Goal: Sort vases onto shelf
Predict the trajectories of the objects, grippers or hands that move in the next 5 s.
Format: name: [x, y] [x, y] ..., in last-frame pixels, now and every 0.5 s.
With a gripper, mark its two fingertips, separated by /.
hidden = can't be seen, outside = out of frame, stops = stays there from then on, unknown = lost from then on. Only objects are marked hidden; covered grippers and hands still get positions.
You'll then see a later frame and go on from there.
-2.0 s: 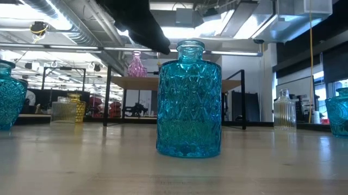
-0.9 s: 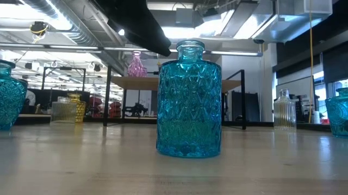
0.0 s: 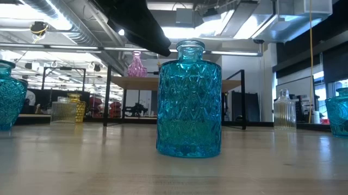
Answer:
pink ribbed glass vase: hidden hidden hidden [265, 82] [237, 91] [236, 100] [237, 102] stops
robot's left gripper: [170, 54]/[170, 46] [170, 54]/[170, 46] [169, 53]/[168, 44] [161, 61]/[157, 55] [166, 61]/[163, 57] [170, 61]/[168, 57] [170, 61]/[168, 57] [192, 69]/[197, 67] [221, 68]/[229, 58] [230, 67]/[239, 56] [240, 81]/[251, 74]
robot's right gripper: outside outside outside [275, 48]/[274, 48] [244, 63]/[244, 63] [241, 71]/[241, 71] [239, 68]/[234, 72] [248, 38]/[243, 43] [247, 13]/[244, 17] [235, 4]/[231, 9] [232, 7]/[229, 12]

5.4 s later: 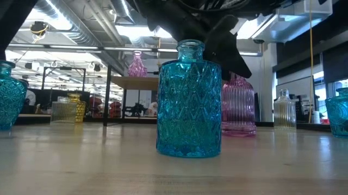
pink ribbed glass vase: [238, 103] [236, 103] [219, 93] [180, 55] [160, 56] [139, 57] [129, 57] stops
robot's left gripper: [239, 80]/[250, 75] [242, 78]/[248, 76] [229, 62]/[233, 59] [187, 26]/[189, 22] [156, 12]/[158, 9] [136, 33]/[139, 30] [133, 43]/[137, 41] [133, 43]/[137, 41] [134, 40]/[140, 39] [140, 26]/[144, 22] [130, 45]/[131, 42]
robot's right gripper: [231, 9]/[228, 13] [232, 12]/[229, 15] [233, 14]/[229, 17] [232, 18]/[230, 21] [232, 19]/[230, 22] [232, 18]/[229, 21] [232, 19]/[230, 22] [228, 24]/[226, 26] stops

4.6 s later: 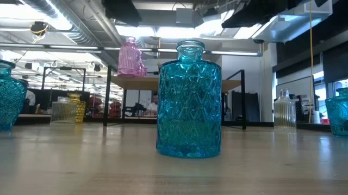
teal tapered floral glass vase: [3, 96] [3, 96] [3, 96] [3, 96] [3, 96] [3, 96] [3, 96] [3, 96] [3, 96] [31, 92] [66, 87]
robot's left gripper: [138, 26]/[141, 21] [129, 50]/[131, 49] [128, 56]/[132, 56] [130, 51]/[134, 50] [107, 41]/[109, 38] [58, 43]/[61, 33] [11, 39]/[15, 33] outside outside [5, 72]/[5, 72] [61, 60]/[60, 59]

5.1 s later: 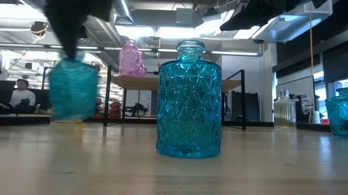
teal tapered floral glass vase: [73, 86] [115, 94] [141, 99] [142, 99] [144, 99] [144, 99] [144, 99] [144, 99] [144, 99] [150, 92] [169, 47]
robot's left gripper: [74, 61]/[73, 60] [136, 63]/[134, 63] [143, 75]/[139, 75] [145, 68]/[137, 69] [131, 49]/[124, 46] [116, 59]/[111, 56] [125, 90]/[121, 89] [126, 89]/[123, 88] stops
robot's right gripper: [226, 26]/[224, 28] [224, 27]/[222, 29] [224, 28]/[222, 29] [224, 27]/[222, 29] [225, 25]/[220, 32] [192, 32]/[189, 41] [158, 57]/[158, 65] [142, 70]/[143, 78] [139, 72]/[140, 76] [144, 63]/[145, 67] [168, 22]/[170, 26]

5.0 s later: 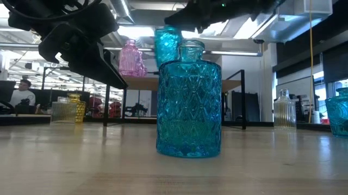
teal tapered floral glass vase: [169, 47] [168, 38] [158, 52] [159, 65] [158, 66] stops
robot's left gripper: [127, 87]/[124, 87] [128, 87]/[125, 86] [128, 87]/[125, 86] [128, 87]/[125, 86] [128, 87]/[125, 86] [128, 87]/[125, 86] [128, 87]/[124, 87] [127, 88]/[123, 88] [132, 82]/[129, 81] [133, 79]/[130, 77] [130, 78]/[127, 75]
robot's right gripper: [168, 22]/[170, 26] [169, 18]/[170, 22] [159, 33]/[160, 37] [159, 50]/[160, 53] [158, 51]/[159, 54] [158, 51]/[159, 54] [157, 50]/[159, 55] [159, 42]/[161, 48] [178, 27]/[174, 38] [205, 3]/[189, 26] [258, 22]/[237, 48]

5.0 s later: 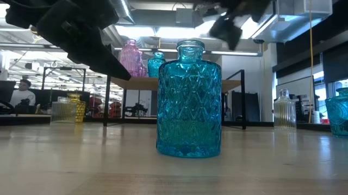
teal squat round glass vase: [345, 113] [345, 113] [345, 113] [345, 113] [345, 113] [339, 114] [323, 118] [311, 121] [320, 121] [329, 122] [337, 123]
robot's left gripper: [130, 78]/[127, 75] [130, 73]/[128, 69] [131, 72]/[131, 68] [131, 72]/[131, 68] [132, 71]/[132, 67] [132, 71]/[132, 67] [132, 71]/[132, 67] stops
robot's right gripper: [258, 22]/[237, 48] [323, 42]/[313, 53] outside/[344, 80] outside/[347, 85] outside outside/[346, 93] [299, 83]/[298, 84] [303, 76]/[295, 84] [326, 69]/[294, 84] [335, 82]/[305, 95] outside/[347, 103]

